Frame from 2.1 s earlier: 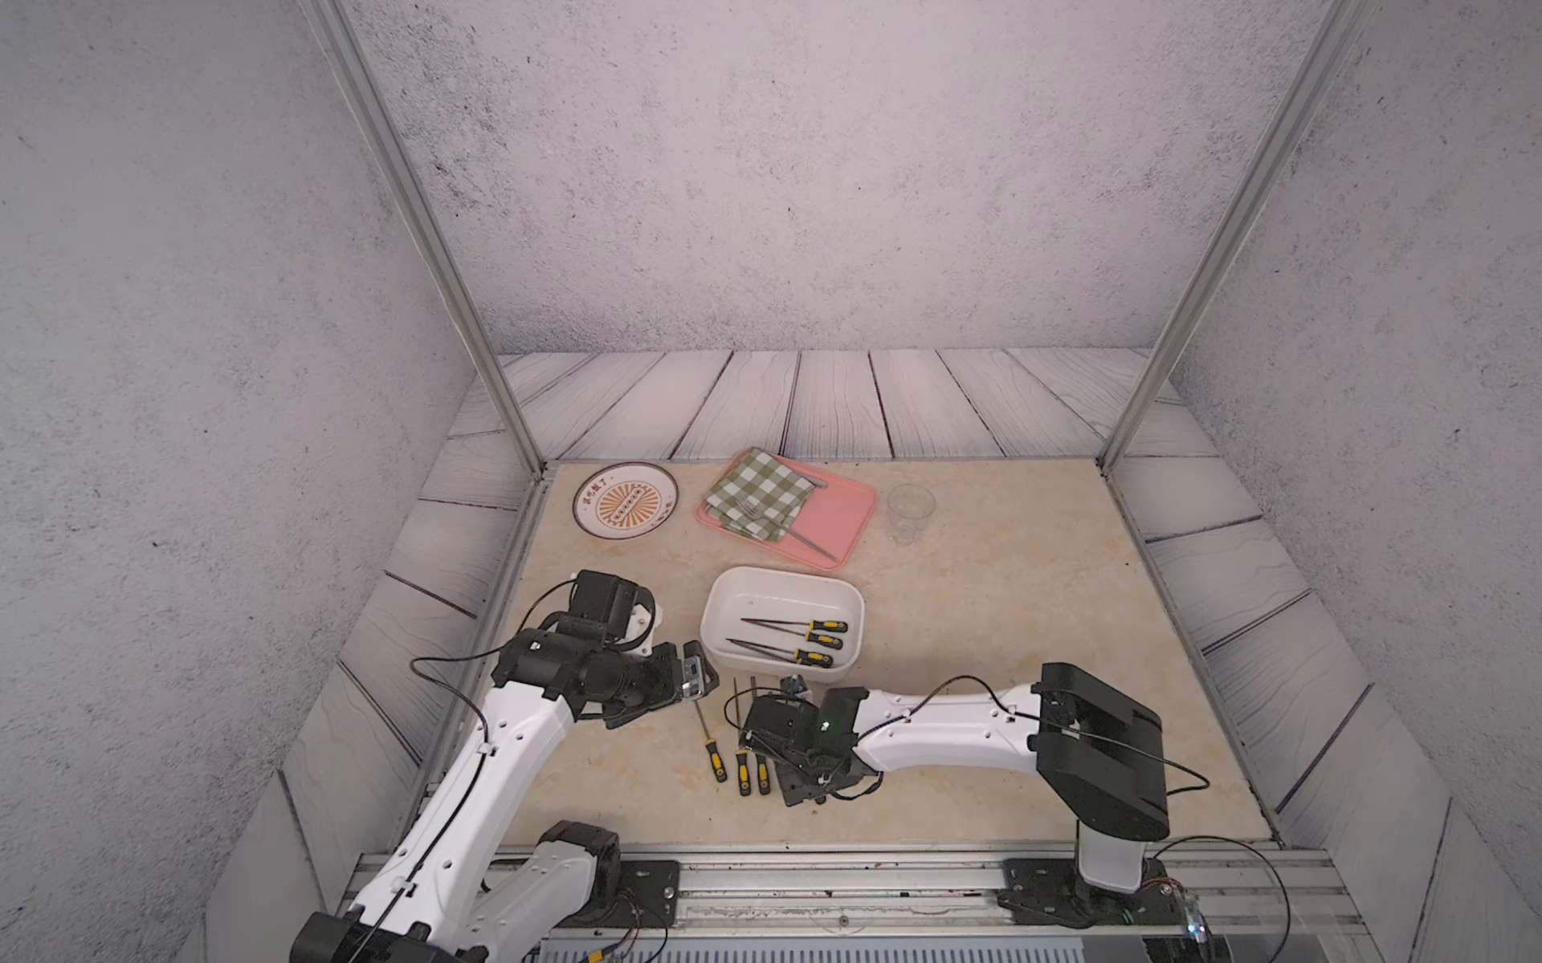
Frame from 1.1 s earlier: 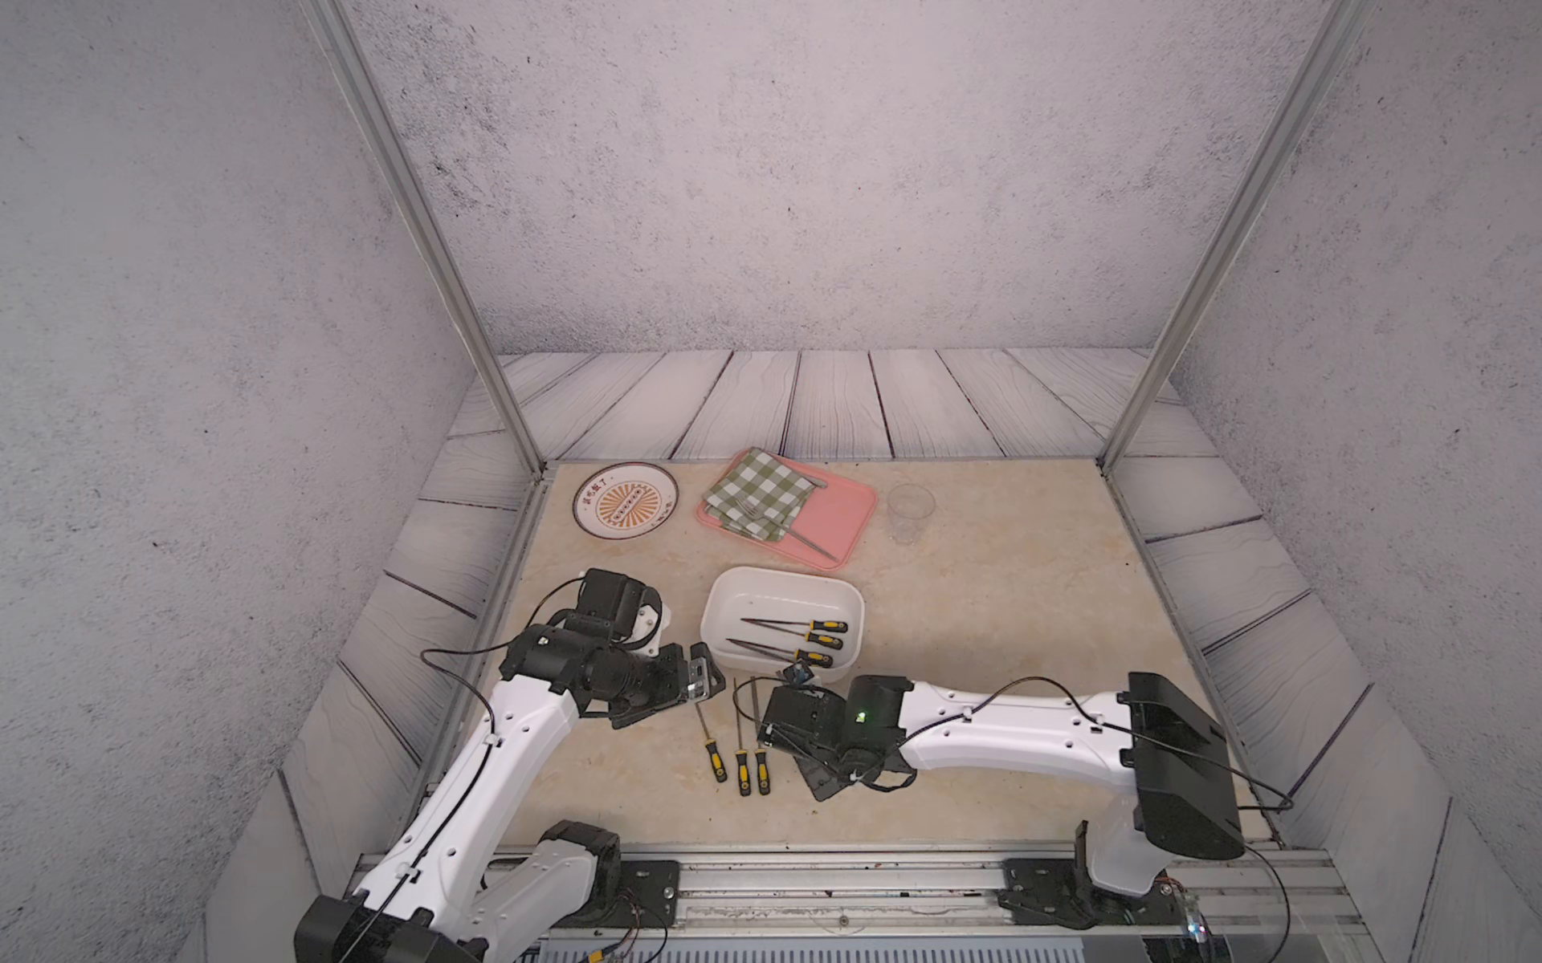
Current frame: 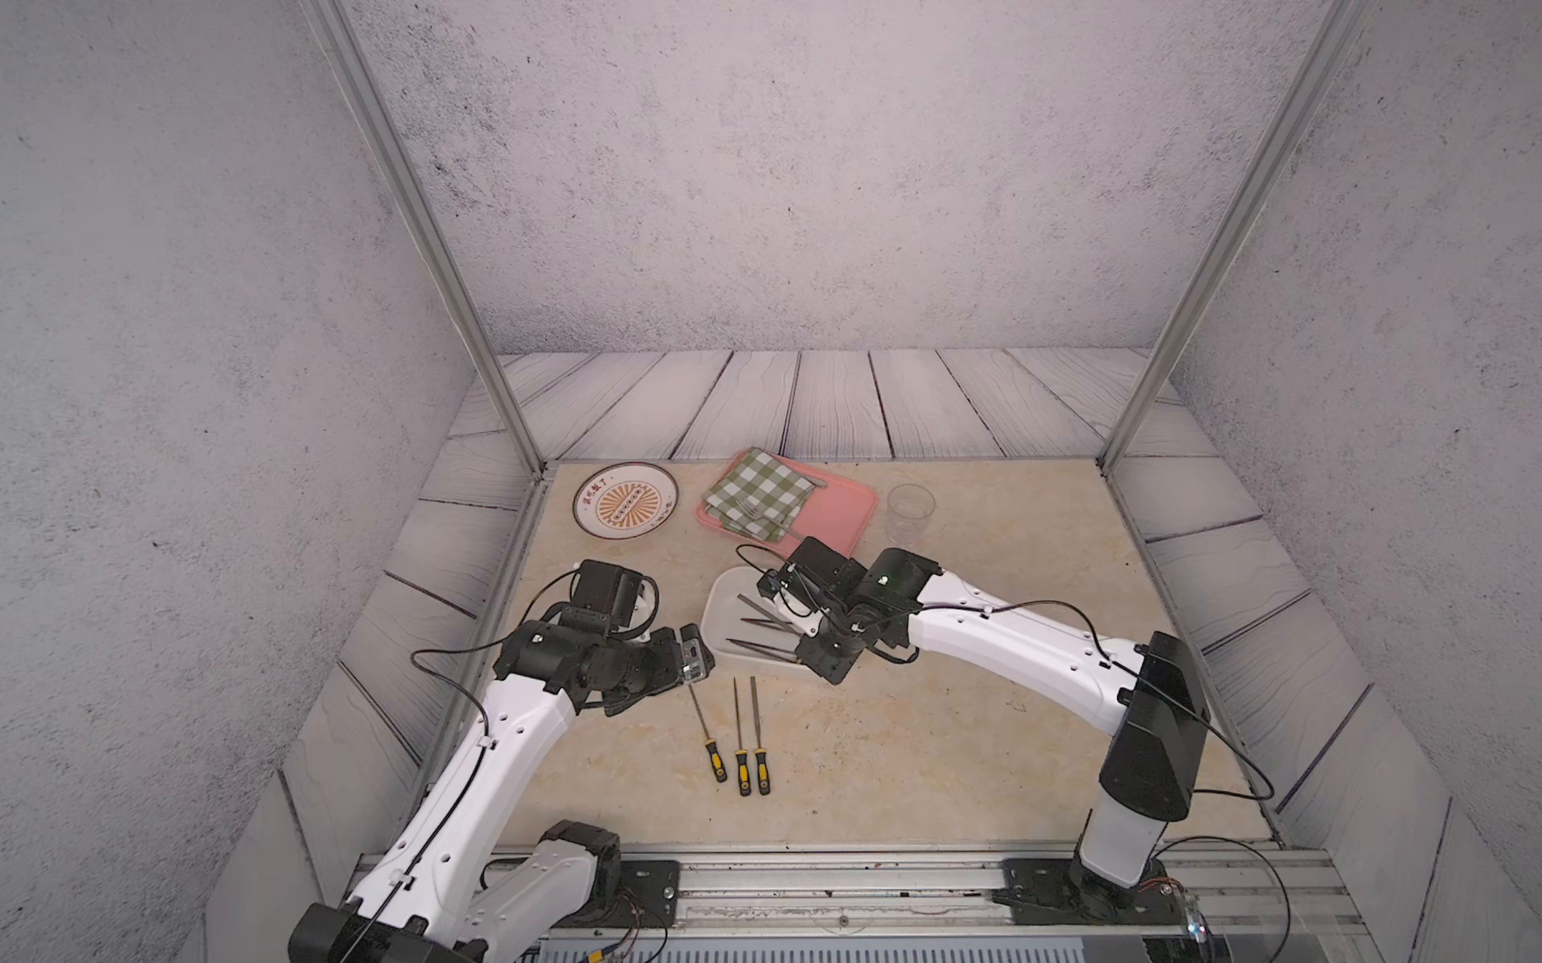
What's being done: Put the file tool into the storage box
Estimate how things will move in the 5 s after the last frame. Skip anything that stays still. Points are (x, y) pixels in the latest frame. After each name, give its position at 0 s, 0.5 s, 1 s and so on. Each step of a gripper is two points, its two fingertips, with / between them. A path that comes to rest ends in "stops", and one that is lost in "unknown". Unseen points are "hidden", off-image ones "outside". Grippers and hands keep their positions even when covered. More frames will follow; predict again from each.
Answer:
robot's left gripper: (654, 685)/(712, 660) (677, 668)/(728, 642) (664, 636)/(718, 618) (648, 631)/(698, 605) (657, 635)/(704, 607) (659, 638)/(706, 610) (678, 654)/(732, 635) (673, 661)/(729, 644) (657, 651)/(715, 635) (650, 646)/(706, 628) (654, 641)/(709, 622)
robot's right gripper: (818, 653)/(824, 645) (819, 626)/(824, 618) (817, 620)/(820, 611) (818, 620)/(820, 612) (817, 622)/(821, 604) (811, 609)/(824, 580) (846, 626)/(874, 607) (802, 757)/(834, 738) (762, 787)/(795, 766) (747, 785)/(779, 765) (762, 781)/(791, 762)

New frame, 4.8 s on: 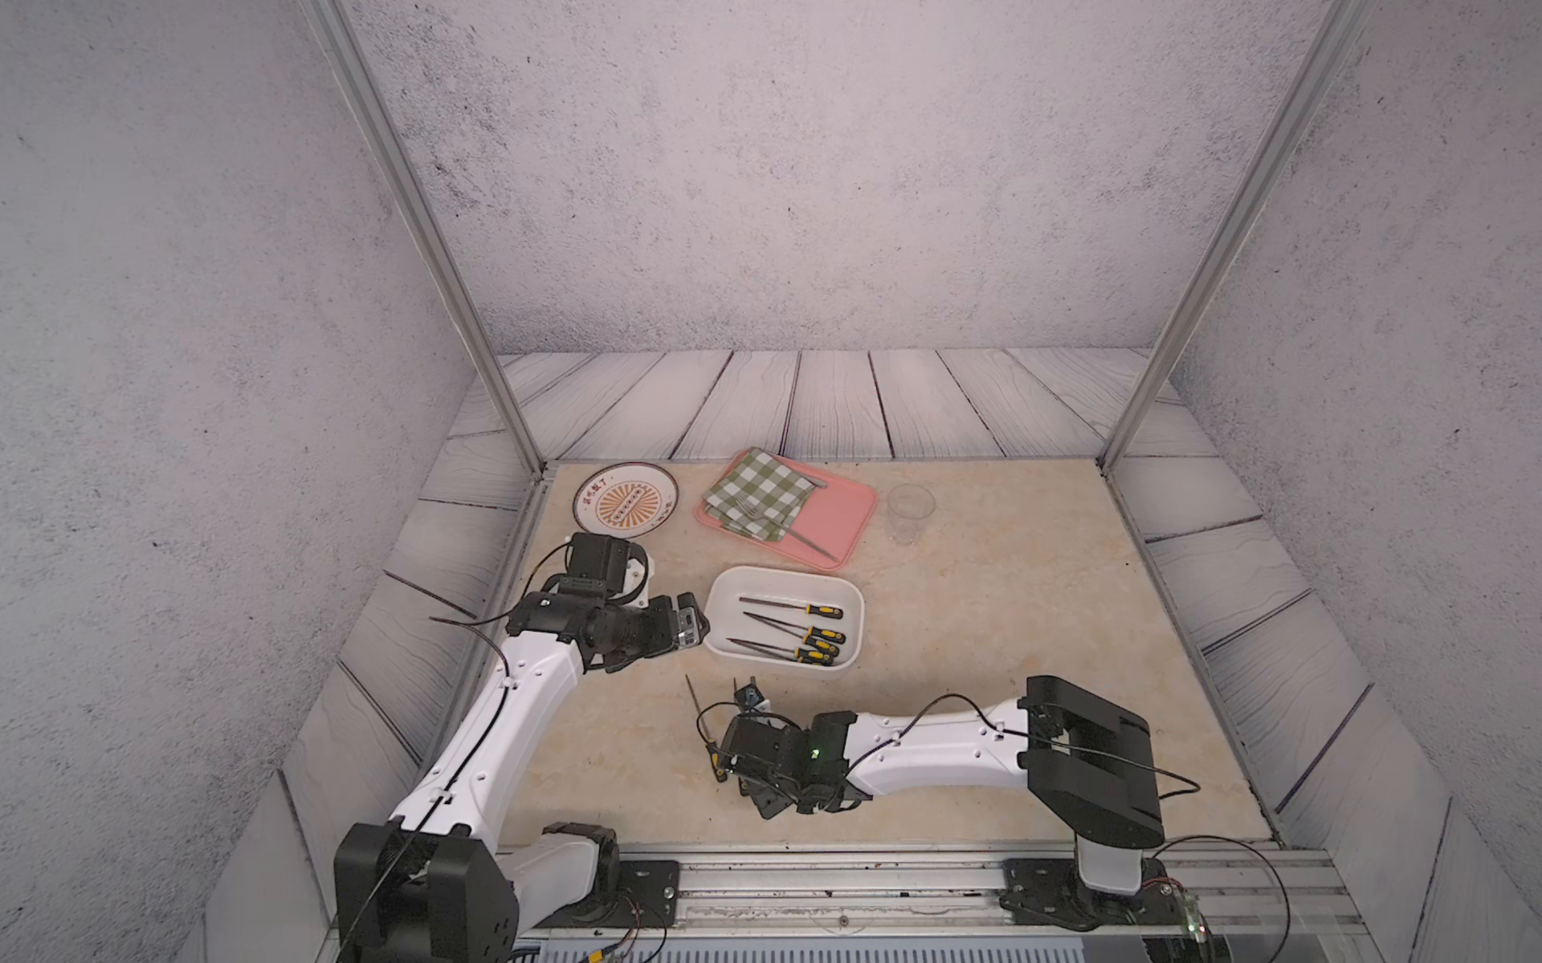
file with black and yellow handle: (759, 742) (751, 740) (747, 739) (749, 741) (749, 711) (759, 649) (772, 616) (783, 627) stops
robot's left gripper: (652, 644)/(707, 625) (655, 638)/(709, 619) (656, 638)/(710, 618) (657, 638)/(710, 618) (643, 625)/(698, 607) (643, 625)/(696, 602) (649, 629)/(700, 607) (652, 632)/(703, 609) (652, 631)/(703, 609) (656, 631)/(707, 610) (687, 658)/(739, 641)
robot's right gripper: (754, 783)/(784, 763) (765, 782)/(794, 763) (759, 780)/(785, 760) (768, 776)/(777, 767) (782, 746)/(789, 735) (815, 660)/(821, 650) (803, 643)/(806, 634) (811, 643)/(815, 634) (806, 647)/(816, 618) (809, 594)/(830, 567) (838, 660)/(865, 646)

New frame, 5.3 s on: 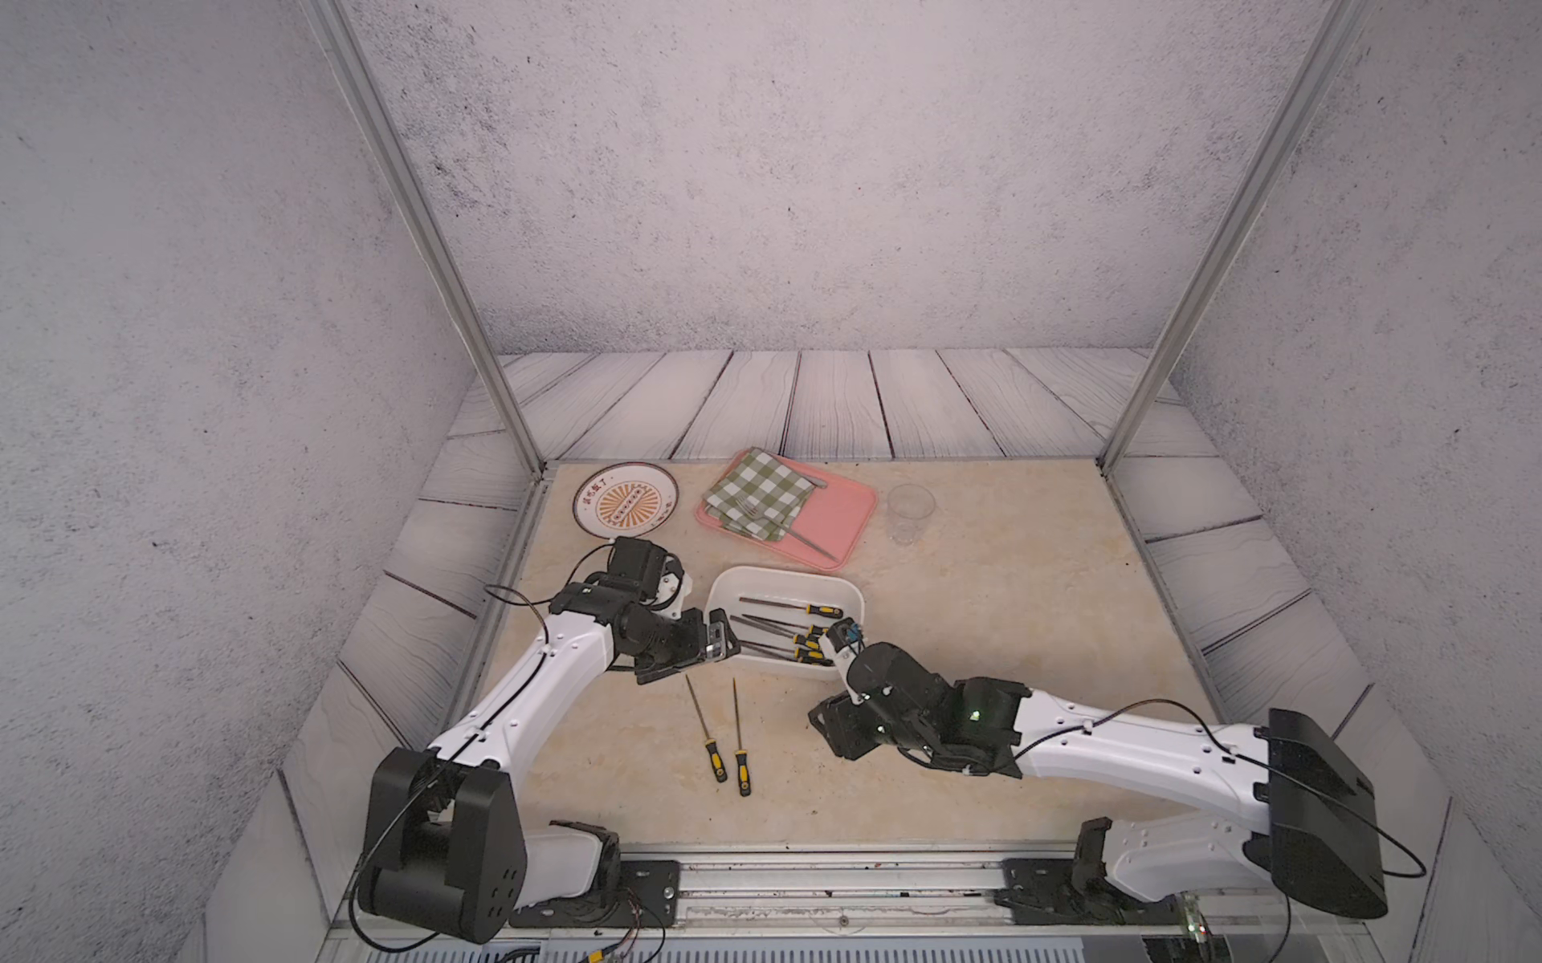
file with black and yellow handle: (740, 744) (740, 744) (740, 744) (740, 744) (739, 743) (739, 736) (749, 696) (772, 648) (790, 632) (791, 624) (793, 618)
robot's left gripper: (687, 665)/(740, 647) (659, 658)/(714, 638) (650, 651)/(703, 626) (651, 648)/(703, 623) (653, 643)/(705, 619) (649, 639)/(702, 615) (626, 631)/(683, 607) (642, 635)/(695, 610) stops
robot's right gripper: (811, 716)/(840, 701) (751, 757)/(782, 740) (735, 778)/(766, 758) (737, 780)/(767, 759) (748, 775)/(774, 757) (756, 772)/(765, 765) (776, 735)/(783, 725) (815, 664)/(821, 654) (817, 638)/(821, 628) (813, 624)/(816, 615) (817, 617)/(821, 602)

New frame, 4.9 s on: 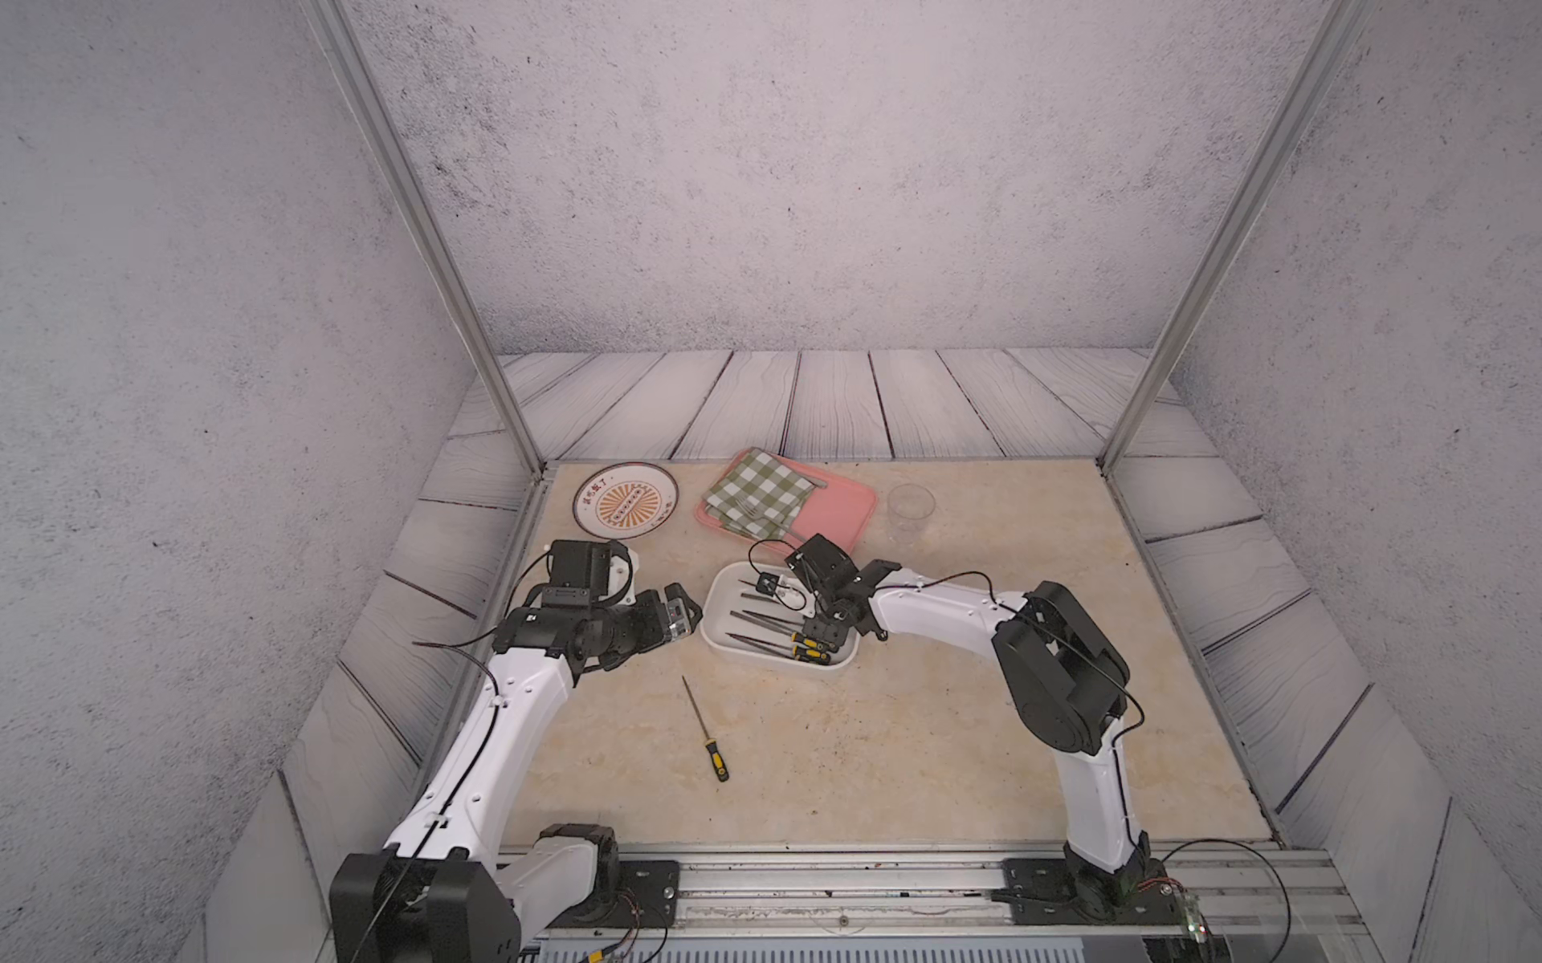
file with black and yellow handle: (706, 734) (706, 734) (706, 734) (706, 734) (706, 734) (706, 734) (703, 734) (703, 722) (778, 602) (790, 633) (783, 640)
robot's left gripper: (648, 635)/(700, 611) (648, 636)/(700, 611) (658, 641)/(708, 615) (678, 663)/(726, 636) (656, 655)/(705, 627) (624, 640)/(672, 606) (624, 634)/(668, 598) (618, 629)/(664, 594) (616, 631)/(663, 596) (647, 636)/(694, 605) (647, 638)/(694, 607)
robot's right gripper: (818, 613)/(821, 604) (811, 625)/(820, 603) (816, 605)/(833, 587) (818, 677)/(844, 663) (745, 761)/(771, 742) (711, 778)/(736, 756) (707, 781)/(730, 760) (729, 756)/(737, 747) (805, 645)/(813, 637) (812, 663)/(817, 654) (806, 675)/(815, 652)

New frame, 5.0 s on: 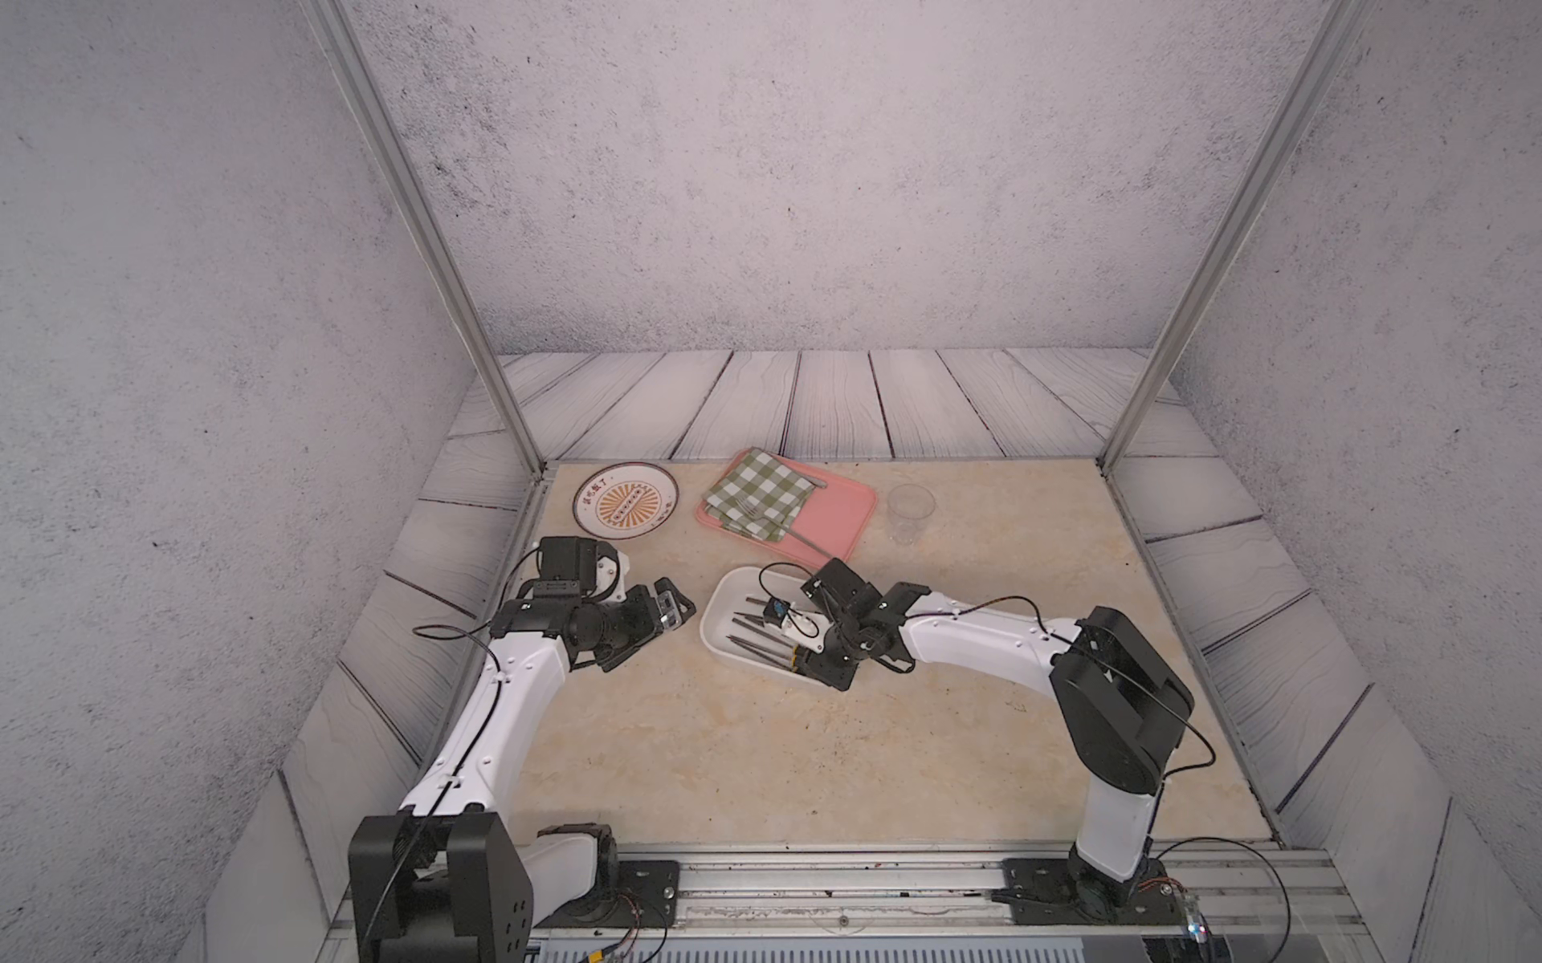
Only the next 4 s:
robot's left gripper: (647, 638)/(694, 607) (638, 629)/(690, 604) (629, 615)/(679, 592) (570, 632)/(631, 609) (555, 639)/(616, 616) (566, 605)/(628, 591) (577, 588)/(636, 580) stops
robot's right gripper: (806, 675)/(815, 652) (793, 646)/(821, 603) (896, 616)/(957, 586) (994, 590)/(1067, 587) (1025, 603)/(1092, 609) (1012, 592)/(1076, 597) stops

